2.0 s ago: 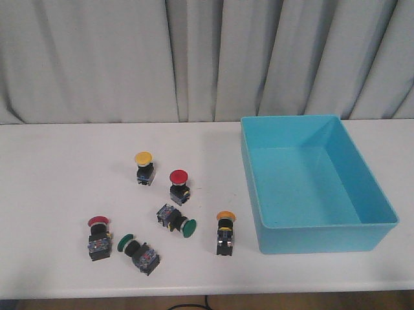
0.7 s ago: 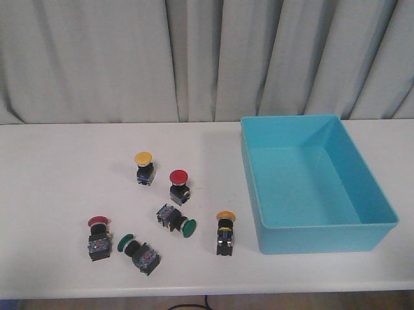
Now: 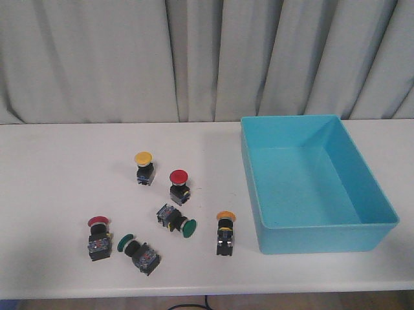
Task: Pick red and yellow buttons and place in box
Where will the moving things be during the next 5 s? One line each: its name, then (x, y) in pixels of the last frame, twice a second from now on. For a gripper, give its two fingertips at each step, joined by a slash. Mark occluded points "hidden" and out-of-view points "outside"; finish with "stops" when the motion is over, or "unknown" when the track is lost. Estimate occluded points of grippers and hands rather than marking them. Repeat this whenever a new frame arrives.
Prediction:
red push button: (180, 187) (180, 187) (180, 187) (180, 187) (180, 187) (180, 187) (180, 187) (178, 186) (155, 175) (128, 170) (129, 195)
robot's left gripper: outside outside outside (19, 186)/(53, 207) (112, 173)/(137, 190) (154, 172)/(175, 185) (179, 173)/(198, 186) (184, 180)/(195, 188) (173, 138)/(186, 146) (111, 158)/(126, 167) (128, 179)/(140, 193)
robot's right gripper: outside outside outside outside (413, 221)/outside (413, 221)/outside (413, 221)/outside (413, 221)/outside (413, 223)/outside (410, 242)/outside (336, 259)/(362, 247)

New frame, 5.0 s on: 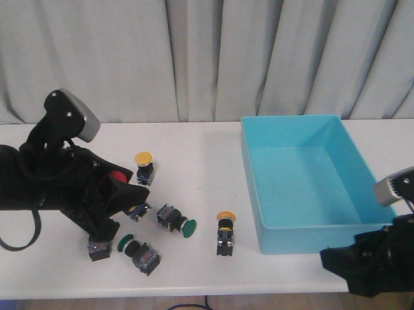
red push button: (129, 195) (140, 203) (150, 212) (159, 218) (162, 219) (165, 219) (255, 192) (318, 182) (318, 196) (315, 204) (313, 206)
robot's left gripper: (128, 179)/(140, 193) (170, 205)/(169, 233) (171, 205)/(169, 234) (171, 206)/(170, 235) (170, 207)/(169, 235) (163, 195)/(163, 242) (121, 190)/(130, 230) (117, 188)/(128, 226) stops
robot's right gripper: (336, 259)/(362, 247) (252, 255)/(264, 231) (183, 255)/(186, 215) (169, 244)/(171, 206) (168, 244)/(170, 215) (169, 244)/(170, 216) (248, 212)/(260, 197) (327, 195)/(344, 193) (313, 212)/(329, 210) (308, 216)/(326, 214) (304, 187)/(323, 184)

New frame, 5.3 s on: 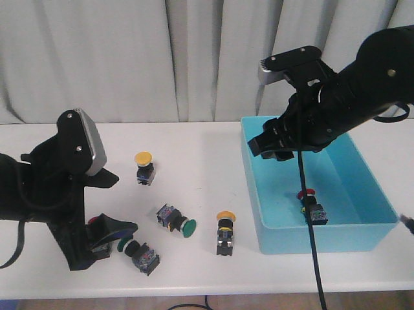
yellow push button: (145, 169) (145, 169) (145, 169) (145, 169) (144, 167) (132, 154) (93, 174) (96, 203) (143, 226) (175, 240) (177, 240)
robot's left gripper: (117, 187)/(128, 224) (115, 178)/(134, 205) (119, 157)/(145, 167) (140, 157)/(162, 166) (147, 163)/(159, 167) (139, 136)/(152, 141) (87, 166)/(103, 173) (78, 182)/(95, 191) (148, 233)/(155, 257) (183, 221)/(189, 251) (185, 224)/(190, 254)
robot's right gripper: (267, 152)/(288, 143) (251, 212)/(271, 194) (251, 214)/(270, 195) (249, 210)/(269, 192) (249, 210)/(269, 192) (248, 214)/(267, 194) (249, 213)/(268, 194) (250, 214)/(268, 195) (262, 253)/(277, 230) (236, 285)/(239, 250) (207, 265)/(204, 227)

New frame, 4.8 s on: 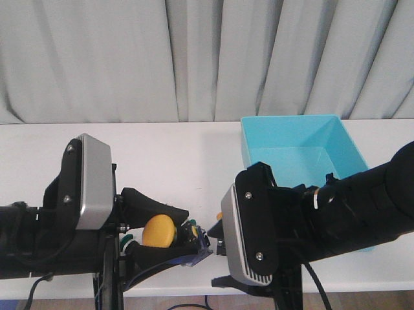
yellow push button: (177, 239) (178, 242) (178, 242) (178, 242) (186, 236) (237, 197) (292, 166) (281, 182) (276, 189) stops
robot's left gripper: (184, 223)/(189, 252) (186, 228)/(190, 259) (187, 228)/(190, 259) (187, 228)/(190, 260) (181, 209)/(188, 263) (173, 203)/(183, 250) (177, 211)/(186, 256) stops
robot's right gripper: (218, 276)/(214, 238) (196, 273)/(192, 236) (189, 270)/(186, 237) (188, 268)/(186, 242) (188, 265)/(186, 241) (245, 213)/(255, 202) (284, 185)/(296, 183) (274, 201)/(286, 199) (273, 201)/(290, 198) (302, 183)/(323, 178) (353, 237)/(377, 228)

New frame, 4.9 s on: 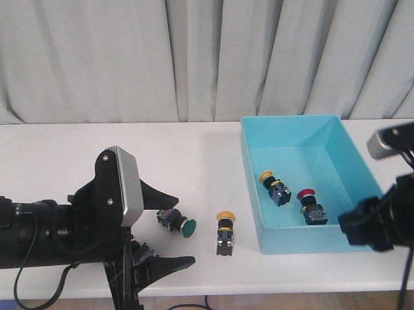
robot's left gripper: (177, 211)/(186, 256) (178, 215)/(187, 256) (181, 231)/(183, 239) (182, 235)/(183, 236) (182, 235)/(182, 236) (180, 229)/(180, 229) (89, 164)/(89, 164) outside outside stops
robot's right gripper: (346, 224)/(370, 216) (362, 243)/(386, 234) (373, 239)/(375, 238) (374, 241)/(374, 241) stops

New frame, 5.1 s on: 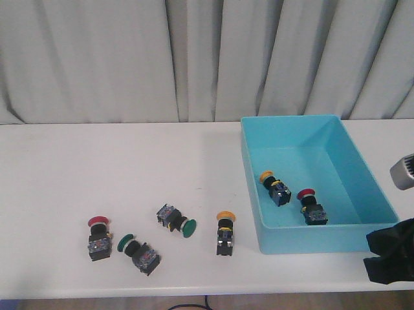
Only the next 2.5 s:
robot's right gripper: (375, 243)/(375, 243) outside outside outside outside outside

